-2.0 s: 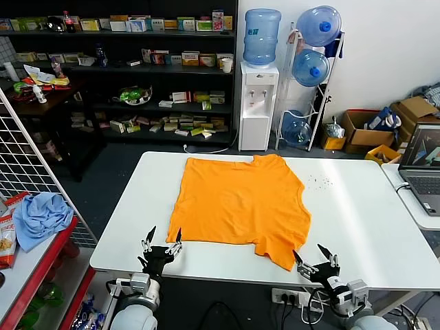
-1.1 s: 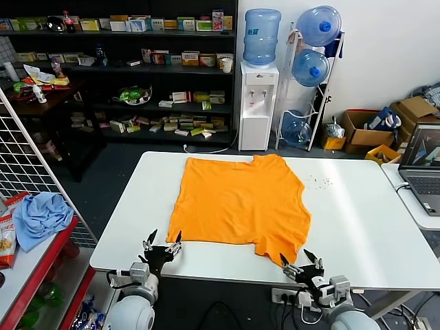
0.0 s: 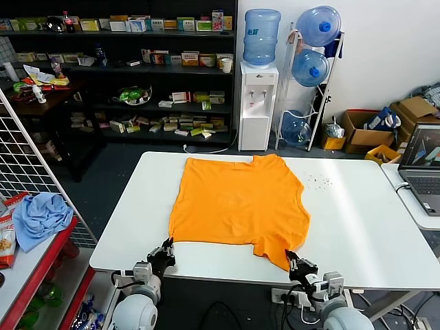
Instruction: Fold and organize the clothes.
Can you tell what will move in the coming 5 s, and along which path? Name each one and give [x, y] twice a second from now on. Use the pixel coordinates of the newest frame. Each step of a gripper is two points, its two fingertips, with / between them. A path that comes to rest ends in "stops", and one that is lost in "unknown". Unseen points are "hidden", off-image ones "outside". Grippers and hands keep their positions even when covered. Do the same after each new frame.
orange T-shirt: [242, 206] [241, 210] [245, 218] [245, 211] [245, 203] [245, 203] [245, 203] [245, 203] [245, 203] [245, 208] [245, 219]
robot's left gripper: [168, 239]/[172, 239] [169, 239]/[170, 239] [168, 243]/[169, 243] [174, 225]/[175, 226] [180, 213]/[181, 213] [172, 215]/[181, 216] [162, 223]/[185, 225] [165, 226]/[184, 227] [172, 228]/[180, 228] [171, 232]/[173, 232] [168, 243]/[170, 243]
robot's right gripper: [288, 251]/[286, 252] [298, 257]/[296, 257] [309, 260]/[307, 261] [314, 228]/[312, 229] [308, 213]/[307, 213] [309, 217]/[297, 220] [324, 230]/[300, 235] [319, 236]/[304, 239] [314, 242]/[312, 243] [319, 245]/[317, 245] [321, 258]/[319, 258]

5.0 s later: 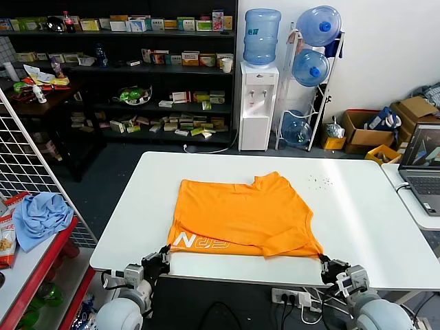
orange T-shirt: [245, 219] [244, 225] [244, 227] [244, 227] [244, 227] [244, 227] [240, 225] [236, 225] [235, 230] [237, 239] [237, 241]
robot's left gripper: [168, 243]/[170, 243] [166, 257]/[171, 258] [156, 236]/[177, 240] [161, 200]/[184, 204] [170, 185]/[191, 187] [172, 188]/[192, 190] [177, 190]/[186, 191] [174, 190]/[175, 190] [167, 197]/[168, 197] [174, 220]/[176, 220] [164, 225]/[177, 228]
robot's right gripper: [321, 258]/[319, 258] [321, 266]/[314, 268] [332, 239]/[310, 246] [322, 195]/[299, 199] [307, 185]/[287, 187] [292, 189]/[277, 191] [282, 192]/[278, 192] [284, 188]/[282, 188] [294, 202]/[292, 202] [302, 230]/[300, 231] [310, 239]/[296, 244]

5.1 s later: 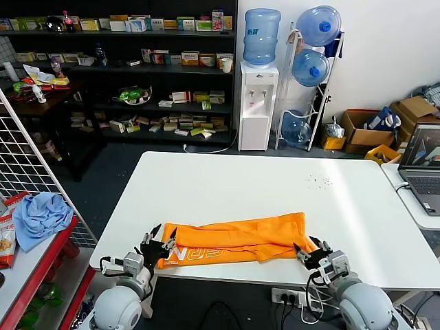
orange T-shirt: [237, 241] [237, 241] [235, 241] [222, 240] [189, 235] [177, 233] [184, 233] [193, 234] [200, 233] [202, 234] [204, 236]
robot's left gripper: [161, 225]/[177, 229] [157, 234]/[181, 237] [164, 241]/[178, 242] [162, 238]/[164, 238] [126, 226]/[128, 226] [104, 210]/[106, 210] [148, 221]/[150, 221] [191, 224]/[193, 224] [221, 222]/[224, 222] [208, 224]/[225, 225] [169, 223]/[192, 224]
robot's right gripper: [312, 239]/[295, 246] [317, 241]/[292, 250] [315, 241]/[291, 251] [315, 238]/[291, 248] [315, 234]/[290, 243] [322, 222]/[295, 231] [335, 217]/[307, 224] [339, 220]/[310, 226] [338, 219]/[310, 225] [335, 218]/[307, 224] [332, 221]/[305, 228]

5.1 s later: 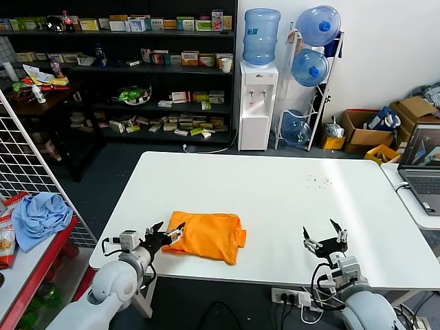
orange T-shirt: [205, 236] [205, 236] [205, 236] [197, 235] [152, 226] [118, 219] [89, 212] [90, 213] [111, 221] [139, 225] [177, 222]
robot's left gripper: [165, 223]/[187, 224] [159, 228]/[180, 227] [167, 231]/[181, 230] [171, 230]/[173, 230] [132, 222]/[133, 222] [70, 199]/[72, 199] [52, 184]/[54, 185] [80, 194]/[82, 195] [125, 208]/[126, 208] [161, 216]/[163, 217] [199, 211]/[201, 211]
robot's right gripper: [332, 221]/[305, 228] [334, 222]/[307, 229] [336, 219]/[308, 227] [334, 218]/[307, 225] [328, 215]/[301, 222] [323, 209]/[297, 216] [323, 209]/[296, 216] [324, 212]/[298, 219] [328, 213]/[301, 221] [328, 215]/[301, 223] [331, 215]/[305, 223]

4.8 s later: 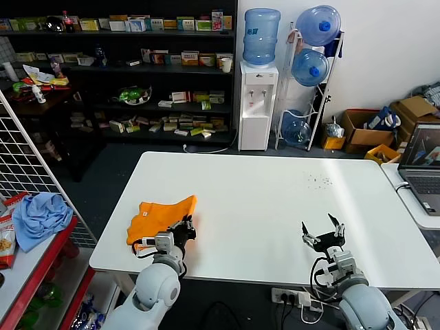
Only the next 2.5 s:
orange T-shirt: [161, 223] [201, 220] [214, 221] [223, 222] stops
robot's left gripper: [183, 214]/[185, 214] [222, 209]/[224, 209] [246, 206]/[252, 206] [214, 202]/[235, 200] [154, 211]/[180, 214] [138, 212]/[166, 217]
robot's right gripper: [330, 216]/[304, 224] [335, 215]/[309, 222] [339, 214]/[312, 221] [336, 212]/[310, 219] [337, 213]/[310, 217] [339, 216]/[313, 219]

